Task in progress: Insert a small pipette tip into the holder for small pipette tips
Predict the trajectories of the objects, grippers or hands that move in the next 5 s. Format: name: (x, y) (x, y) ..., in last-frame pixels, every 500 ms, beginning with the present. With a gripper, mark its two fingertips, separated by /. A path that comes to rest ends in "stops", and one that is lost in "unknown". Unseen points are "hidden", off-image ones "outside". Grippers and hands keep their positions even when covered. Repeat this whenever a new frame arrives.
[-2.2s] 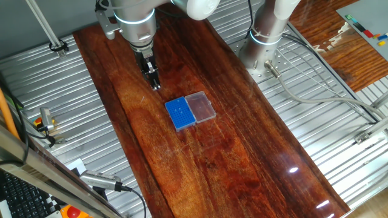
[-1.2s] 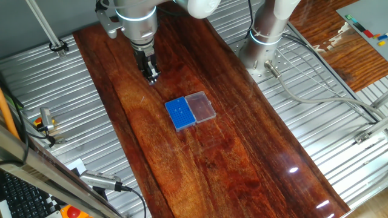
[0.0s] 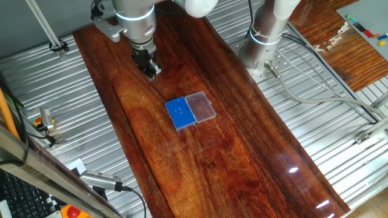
gripper: (150, 79)/(150, 79) (146, 72)/(146, 72) (144, 69)/(144, 69) (144, 69)/(144, 69) (142, 75)/(139, 74) (144, 78)/(134, 76) (141, 78)/(136, 78) (138, 90)/(129, 89) (139, 91)/(130, 89) (138, 94)/(134, 93) (138, 98)/(134, 96)

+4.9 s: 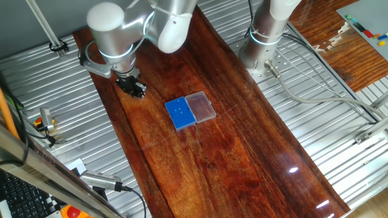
gripper: (138, 98)/(134, 97) (138, 98)/(134, 96) (143, 97)/(139, 95) (144, 97)/(140, 96) (144, 97)/(140, 95) (144, 98)/(140, 97) (146, 98)/(142, 96) (144, 98)/(141, 97) (142, 97)/(142, 97) (141, 92)/(140, 91) (140, 91)/(140, 91)

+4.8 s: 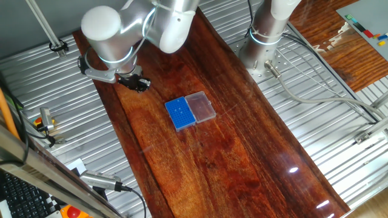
gripper: (140, 91)/(139, 91) (140, 91)/(140, 91) (143, 91)/(142, 91) (154, 91)/(153, 91) (155, 90)/(154, 90) (159, 92)/(159, 93) (165, 93)/(164, 93) (166, 93)/(165, 93) (168, 95)/(167, 95) stops

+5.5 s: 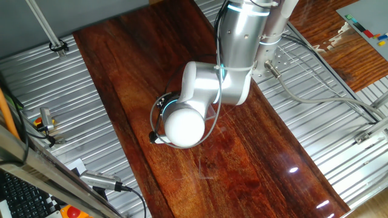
gripper: (171, 96)/(170, 97) (171, 96)/(171, 96) (171, 98)/(170, 98) (171, 99)/(169, 99) (174, 93)/(161, 94) (176, 94)/(158, 93) (171, 94)/(164, 93) (168, 96)/(168, 96) (170, 97)/(170, 97) (169, 96)/(169, 96) (168, 94)/(168, 94)

